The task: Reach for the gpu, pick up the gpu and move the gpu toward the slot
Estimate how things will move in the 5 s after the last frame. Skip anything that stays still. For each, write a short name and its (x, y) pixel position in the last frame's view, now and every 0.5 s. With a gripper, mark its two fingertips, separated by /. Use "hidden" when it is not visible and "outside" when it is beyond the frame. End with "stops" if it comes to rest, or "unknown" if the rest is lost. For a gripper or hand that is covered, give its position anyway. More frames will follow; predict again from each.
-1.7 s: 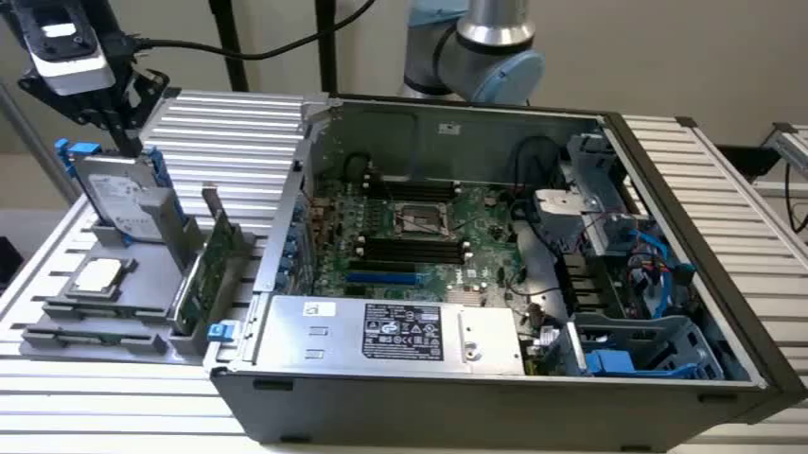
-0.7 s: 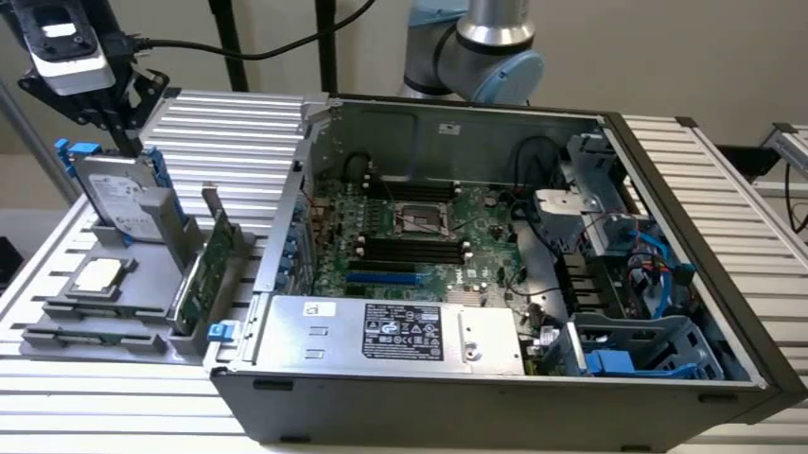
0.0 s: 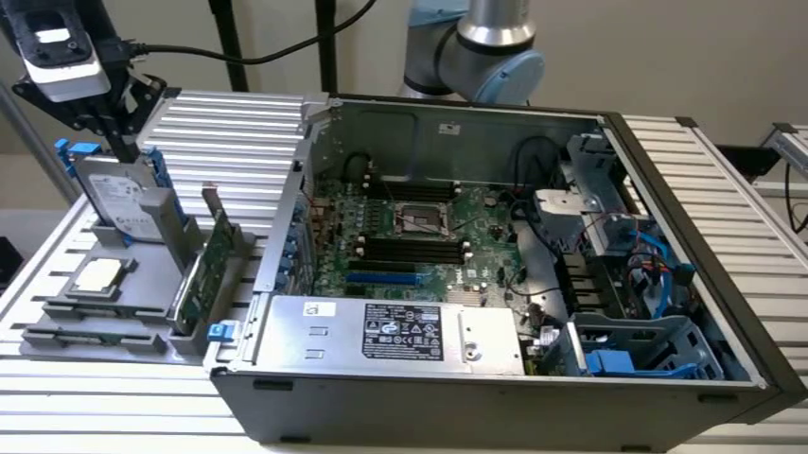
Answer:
black two-finger gripper: (125, 161)/(134, 160) (126, 172)/(135, 170) (130, 181)/(139, 179) (139, 188)/(147, 187) (147, 196)/(156, 194) (156, 204)/(165, 201) (162, 208)/(170, 206) (162, 208)/(170, 206) (162, 208)/(170, 206) (162, 208)/(170, 206) (150, 208)/(182, 206)

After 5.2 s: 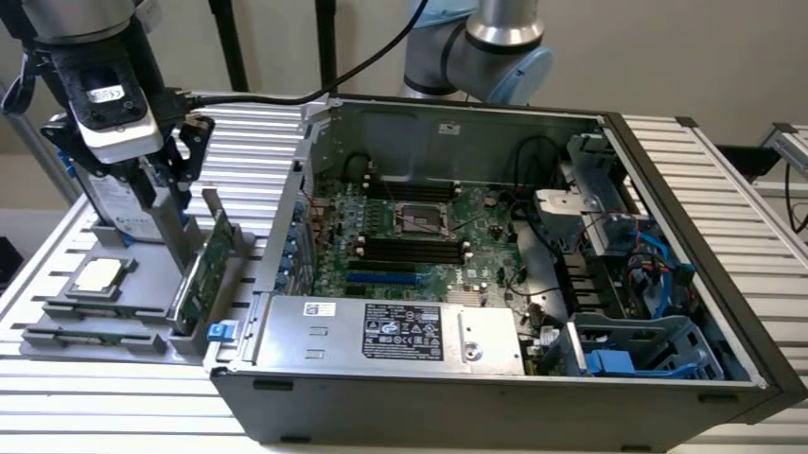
black two-finger gripper: (148, 208)/(184, 206) (149, 213)/(185, 210) (152, 219)/(187, 216) (155, 226)/(189, 223) (158, 231)/(192, 229) (161, 237)/(195, 235) (165, 243)/(198, 241) (168, 248)/(200, 246) (170, 253)/(203, 251) (173, 259)/(205, 256) (175, 264)/(207, 261)

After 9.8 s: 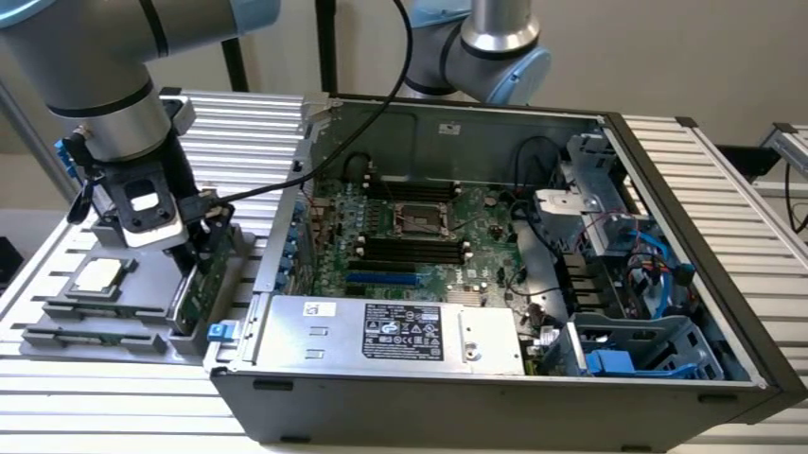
green graphics card: (203, 272) (203, 272) (203, 272) (202, 271) (200, 268) (197, 261) (192, 251) (187, 241) (188, 230) (192, 219) (195, 208)
black two-finger gripper: (187, 272)/(206, 270) (187, 272)/(206, 270) (186, 271)/(205, 269) (186, 270)/(205, 267) (183, 266)/(203, 264) (179, 259)/(199, 257) (175, 250)/(195, 248) (171, 240)/(191, 237) (171, 226)/(192, 224) (175, 210)/(196, 208) (178, 194)/(200, 193)

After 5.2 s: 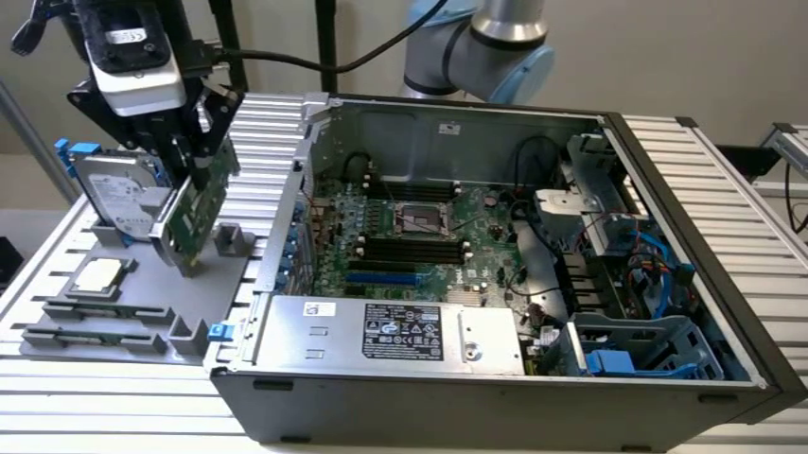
green graphics card: (197, 203) (211, 188) (227, 173) (247, 158) (273, 156) (298, 159) (323, 161) (347, 163) (372, 166) (397, 168) (411, 172)
black two-finger gripper: (179, 188)/(202, 187) (194, 168)/(217, 168) (211, 149)/(235, 150) (234, 132)/(258, 134) (260, 130)/(284, 132) (287, 131)/(311, 134) (312, 134)/(336, 137) (338, 137)/(362, 139) (363, 140)/(387, 142) (389, 143)/(413, 145) (404, 147)/(427, 149)

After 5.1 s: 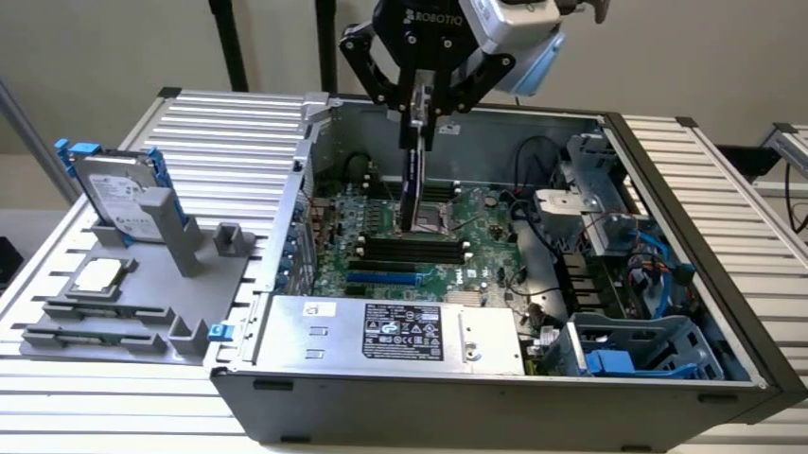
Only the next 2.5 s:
green graphics card: (413, 173) (418, 175) (424, 178) (431, 179) (440, 181) (446, 181)
black two-finger gripper: (405, 148)/(428, 150) (411, 150)/(433, 153) (417, 152)/(439, 155) (423, 154)/(446, 156) (431, 157)/(454, 158) (436, 157)/(459, 159)

